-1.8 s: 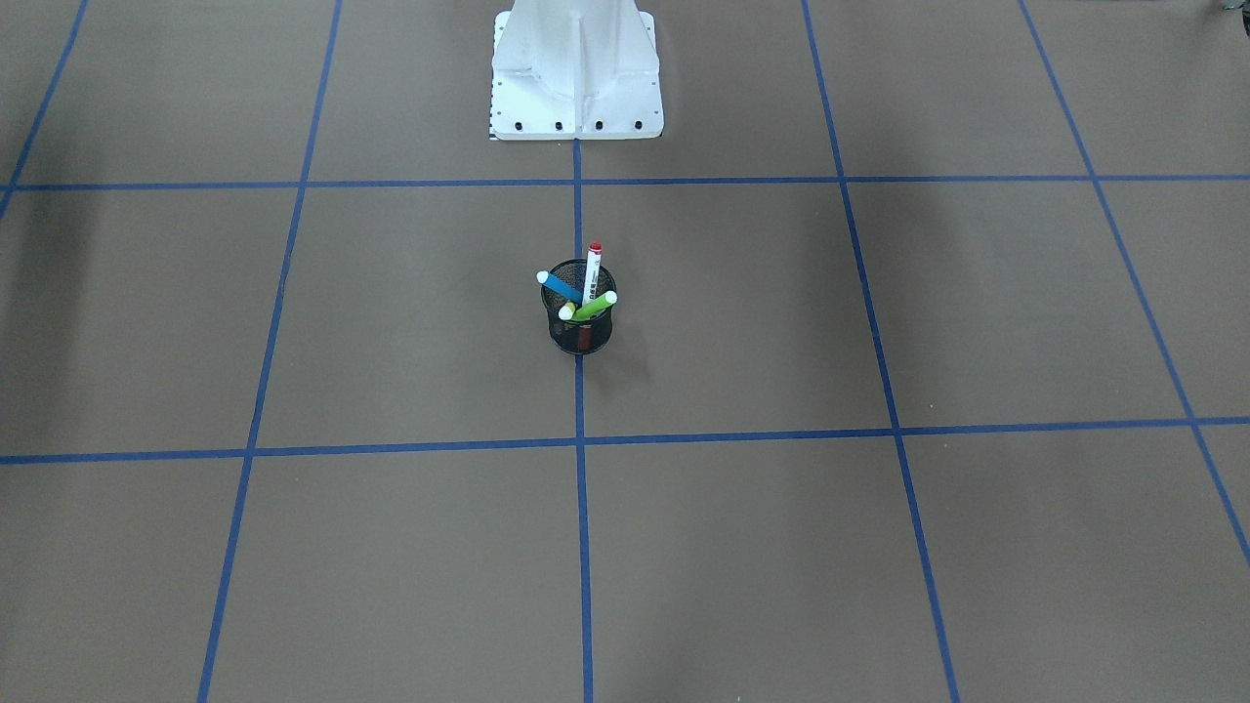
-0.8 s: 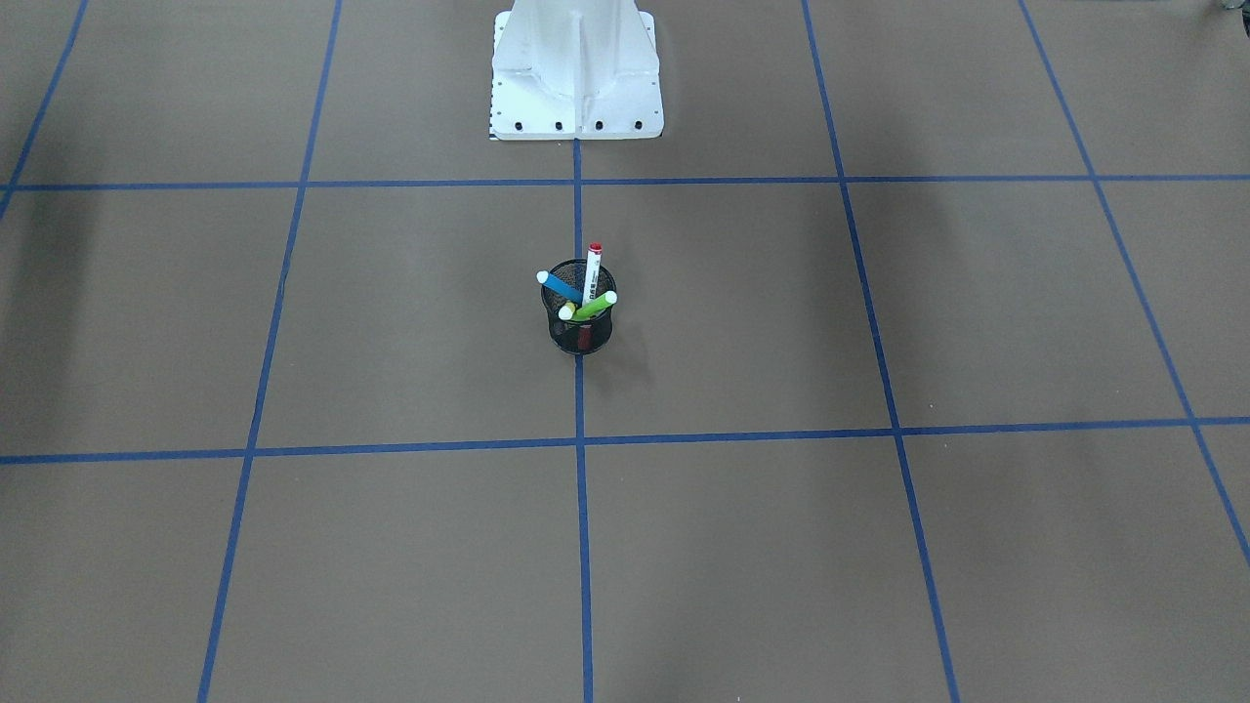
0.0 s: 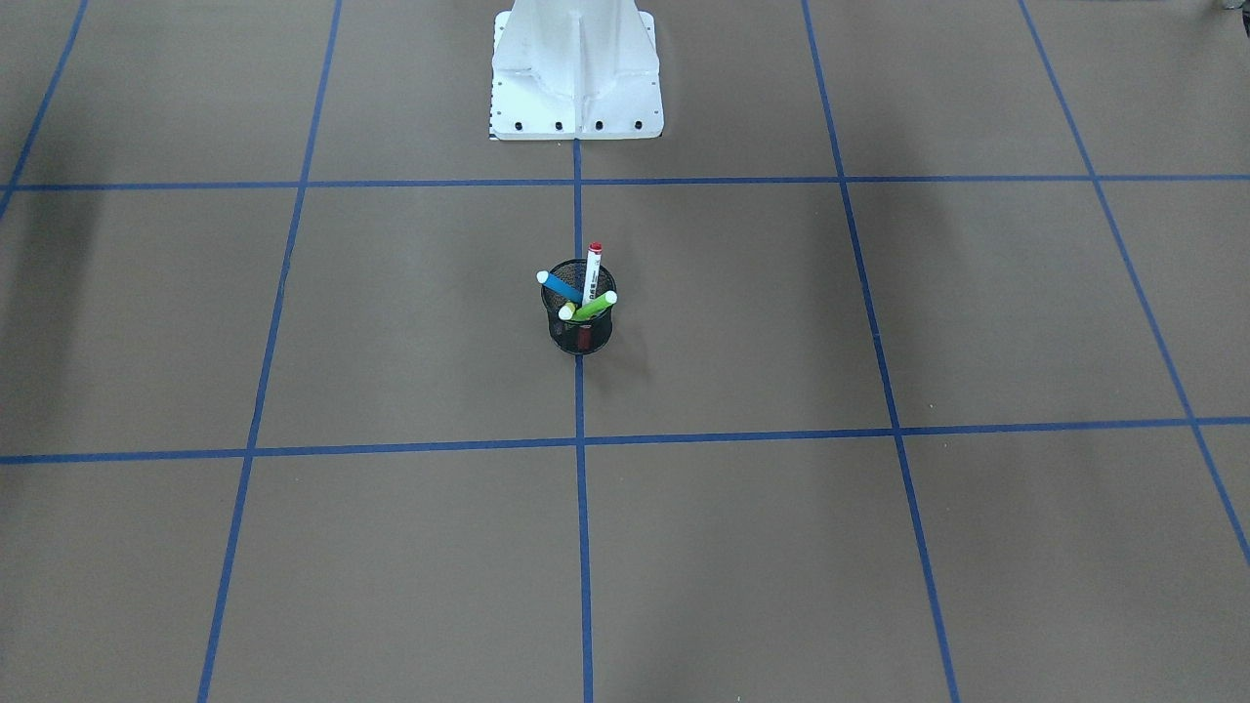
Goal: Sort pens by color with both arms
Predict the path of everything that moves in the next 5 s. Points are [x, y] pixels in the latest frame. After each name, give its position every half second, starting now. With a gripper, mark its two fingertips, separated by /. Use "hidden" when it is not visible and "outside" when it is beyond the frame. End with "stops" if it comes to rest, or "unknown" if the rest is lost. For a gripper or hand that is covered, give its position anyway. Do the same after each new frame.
robot's right gripper: outside outside [93, 279]/[25, 304] [295, 292]/[228, 310] [457, 263]/[394, 274] [542, 252]/[479, 260] [555, 261]/[500, 268] [556, 268]/[509, 275] [554, 271]/[515, 278] [569, 278]/[529, 285] [566, 283]/[544, 287]

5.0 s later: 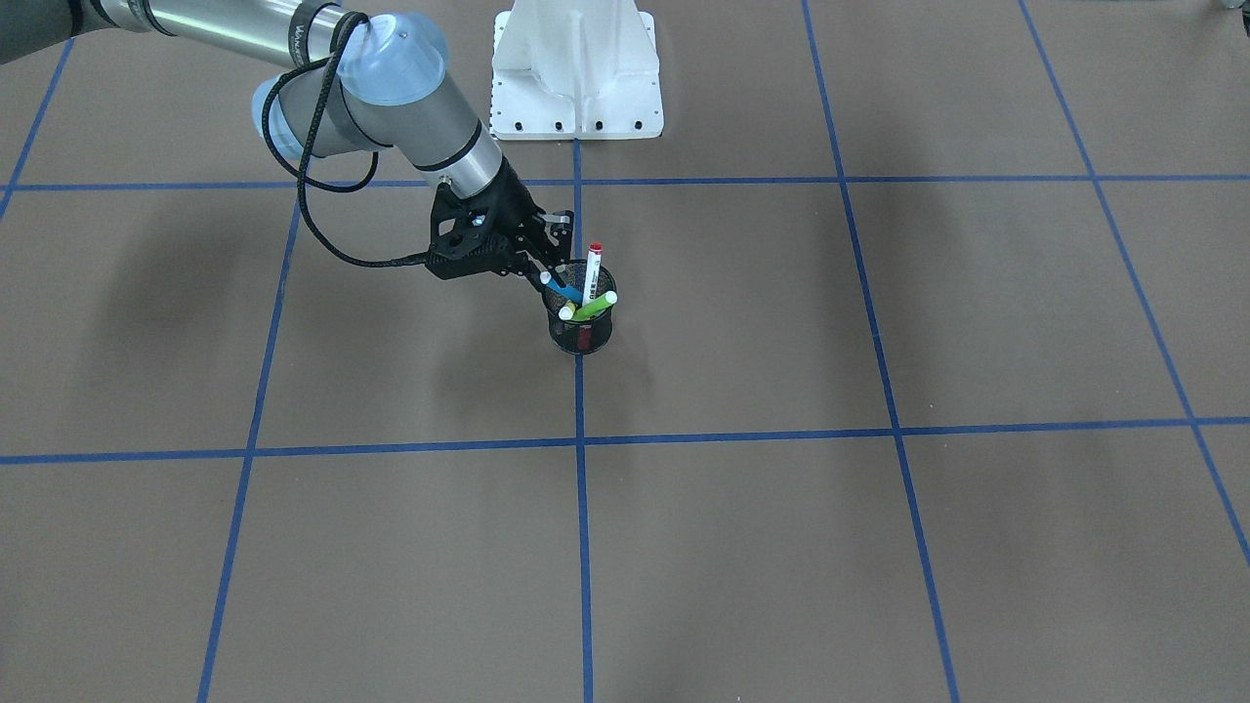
blue pen: [570, 295] [572, 297] [525, 322] [477, 369] [442, 470] [407, 571] [406, 606] [433, 585] [451, 572] stops
white marker with red cap: [590, 297] [592, 299] [599, 311] stops
robot's left gripper: outside outside outside outside/[1215, 265] [1141, 305]/[1081, 306] [936, 293]/[882, 307] [821, 271]/[766, 291] [728, 274]/[670, 297] [684, 283]/[624, 306] [667, 294]/[616, 312] [642, 301]/[624, 307]
robot's right gripper: [564, 284]/[547, 287] [557, 283]/[544, 286] [511, 279]/[497, 283] [443, 345]/[427, 350] [391, 471]/[372, 473] [379, 578]/[361, 579] [412, 565]/[395, 565] [431, 553]/[414, 553] [458, 535]/[403, 537] [454, 499]/[366, 509] [389, 482]/[297, 499]

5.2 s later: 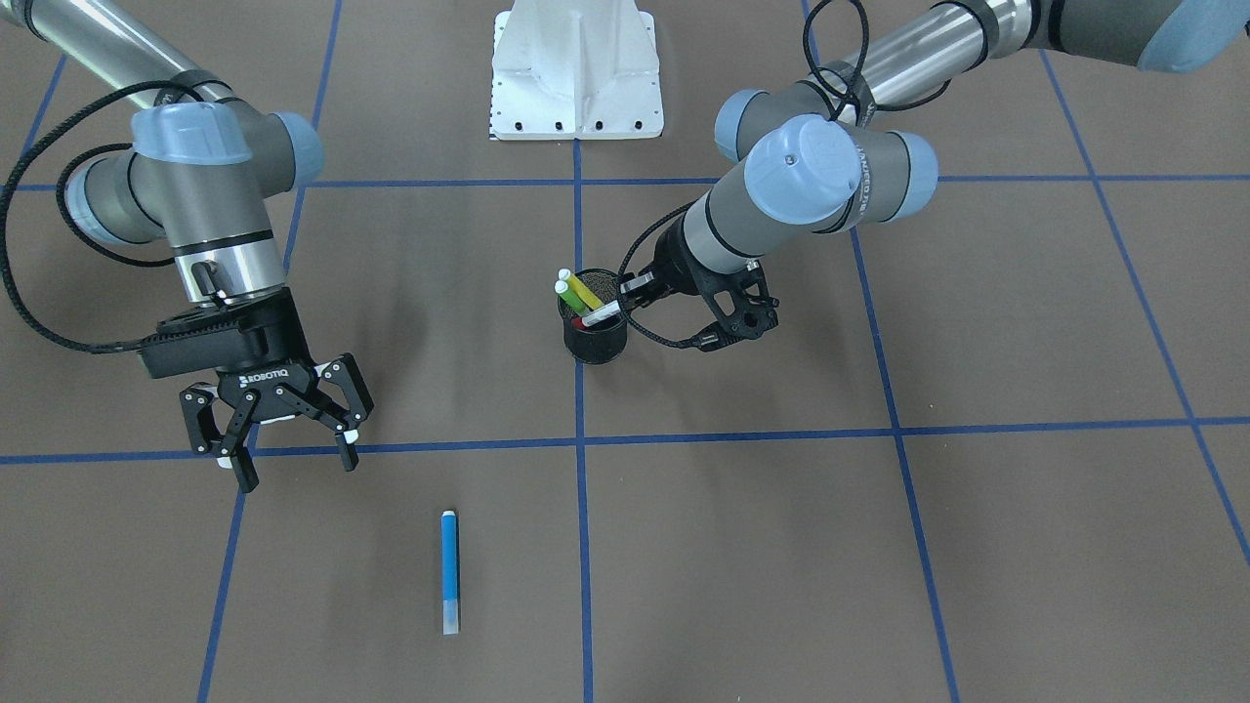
white marker with red cap: [605, 311] [605, 299] [604, 352] [601, 441] [598, 531] [581, 541] [563, 543] [546, 544] [527, 542] [509, 540] [504, 539]
robot's left gripper: [638, 302]/[626, 306] [633, 285]/[621, 288] [692, 303]/[679, 305] [703, 393]/[689, 395] [633, 474]/[618, 478] [587, 512]/[571, 518] [565, 507]/[550, 512] [549, 494]/[531, 499] [554, 468]/[476, 483] [673, 459]/[593, 472] [895, 412]/[822, 417]
robot's right gripper: [356, 473]/[263, 492] [300, 454]/[204, 477] [220, 411]/[124, 436] [146, 356]/[63, 379] [144, 319]/[71, 340] [198, 295]/[133, 310] [255, 288]/[191, 300] [270, 286]/[206, 298] [279, 288]/[215, 300] [364, 295]/[296, 305] [518, 284]/[444, 292]

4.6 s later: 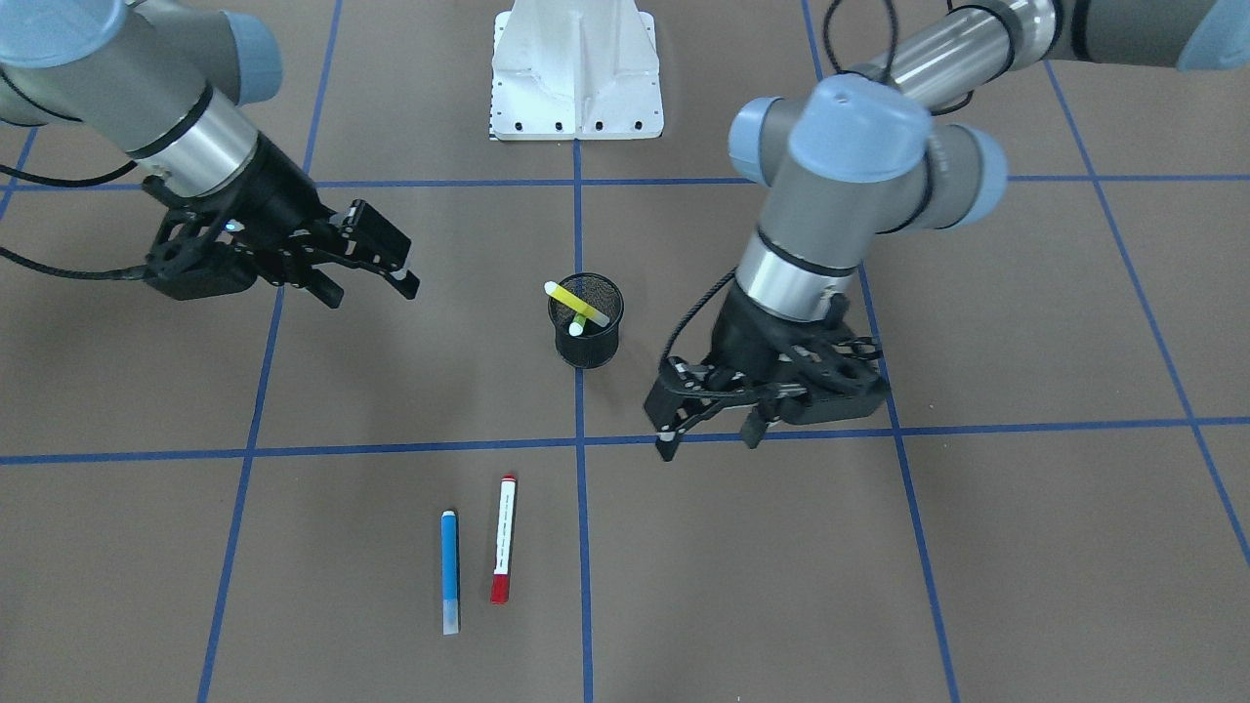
green pen: [582, 320] [582, 320] [582, 320] [582, 320] hidden hidden hidden hidden hidden hidden [570, 361]
robot's left gripper: [740, 446]/[662, 457] [931, 404]/[860, 408] [983, 388]/[914, 389] stops
robot's right gripper: [412, 292]/[342, 302] [547, 286]/[472, 293] [589, 307]/[520, 313] [595, 326]/[544, 335] [596, 321]/[549, 331] [592, 326]/[547, 336] [603, 335]/[560, 345] [599, 337]/[577, 342] [593, 336]/[579, 340] [588, 331]/[573, 335] [583, 342]/[565, 348]

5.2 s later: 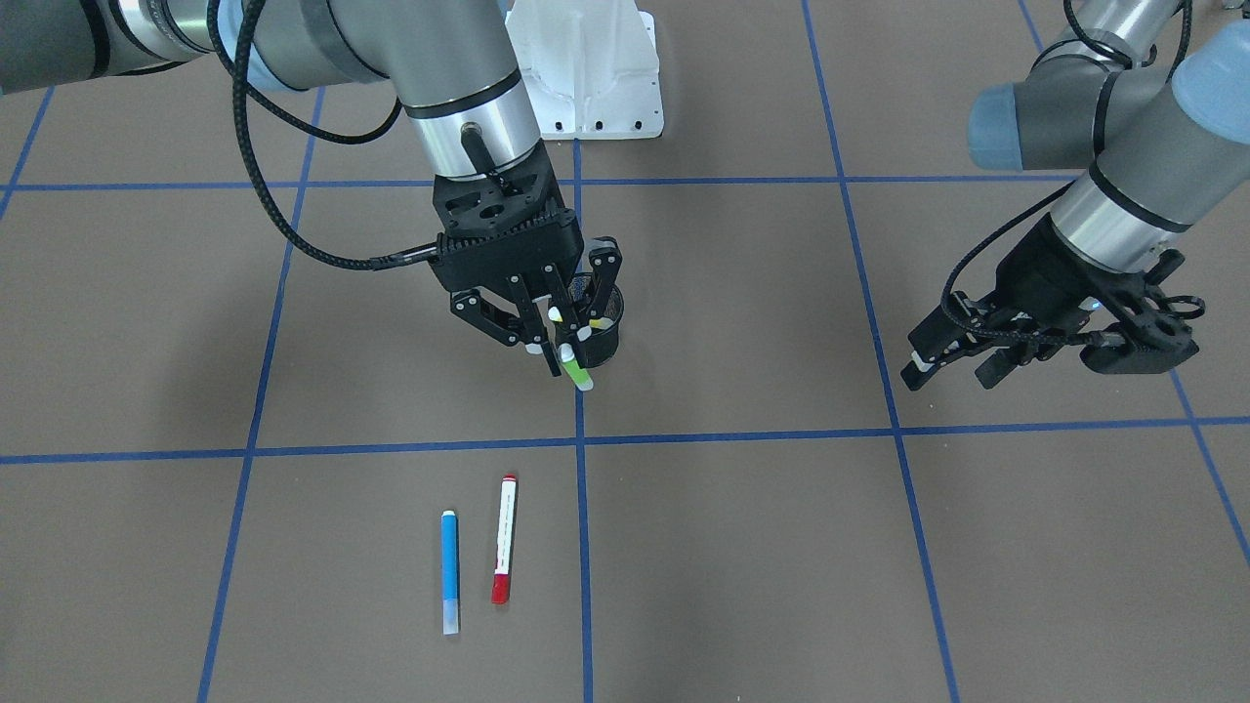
green pen: [570, 361] [568, 467] [567, 562] [571, 559] [575, 556] [577, 549] [580, 539] [582, 530] stops
robot's left gripper: [979, 383]/[910, 384] [982, 370]/[914, 368] [986, 356]/[919, 356] [989, 354]/[923, 354] [988, 353]/[922, 352] [989, 353]/[922, 352] [988, 353]/[922, 352] [959, 345]/[897, 352] [870, 320]/[802, 338] [720, 281]/[648, 310] [601, 307]/[535, 348]
robot's right gripper: [579, 370]/[560, 376] [573, 506]/[552, 511] [588, 562]/[568, 565] [594, 557]/[576, 559] [590, 552]/[572, 553] [584, 544]/[566, 545] [602, 476]/[529, 488] [574, 427]/[491, 451] [456, 420]/[373, 450] [335, 427]/[255, 454] [250, 426]/[171, 451]

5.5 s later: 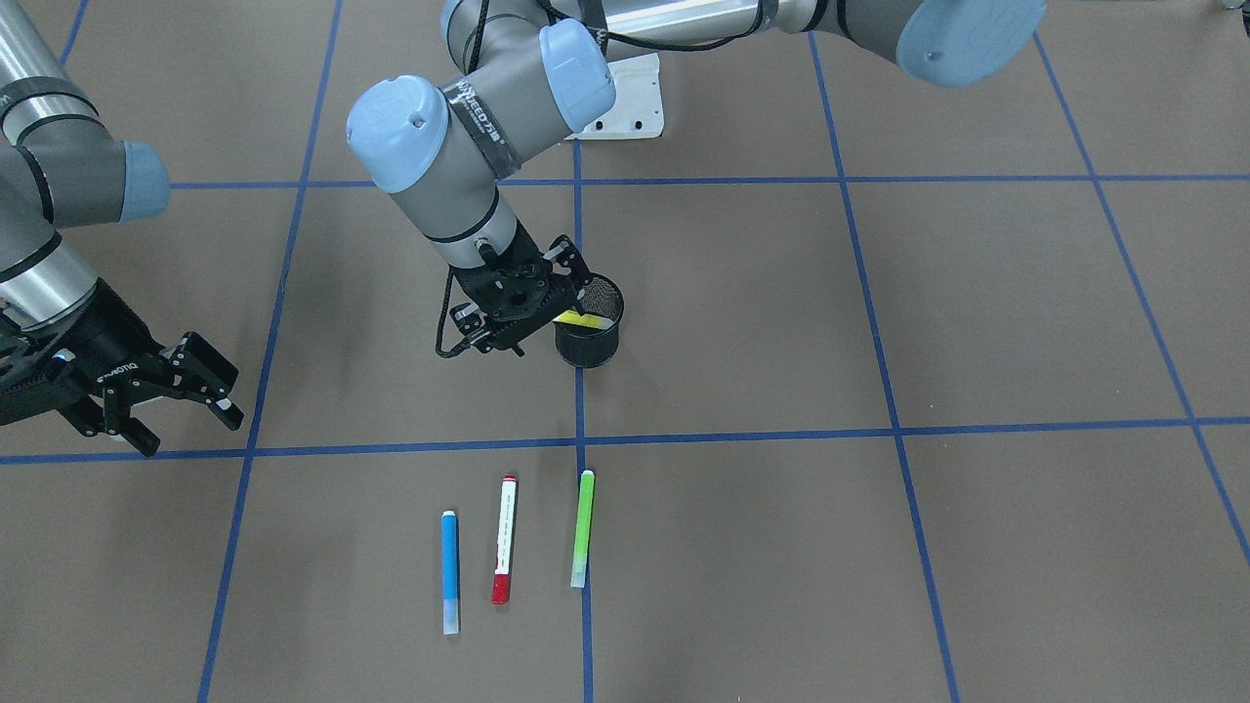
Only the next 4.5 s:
yellow pen: [580, 318] [580, 318] [580, 318] [580, 317] [579, 315] [572, 310] [564, 305] [587, 331] [644, 394] [701, 457]
robot's left gripper: [580, 310]/[522, 349] [580, 312]/[546, 337] [574, 321]/[562, 330] [575, 319]/[559, 331] [578, 307]/[546, 330] [568, 307]/[550, 320] [564, 300]/[551, 309] [558, 277]/[545, 285] [654, 277]/[638, 283] [725, 409]/[709, 412]

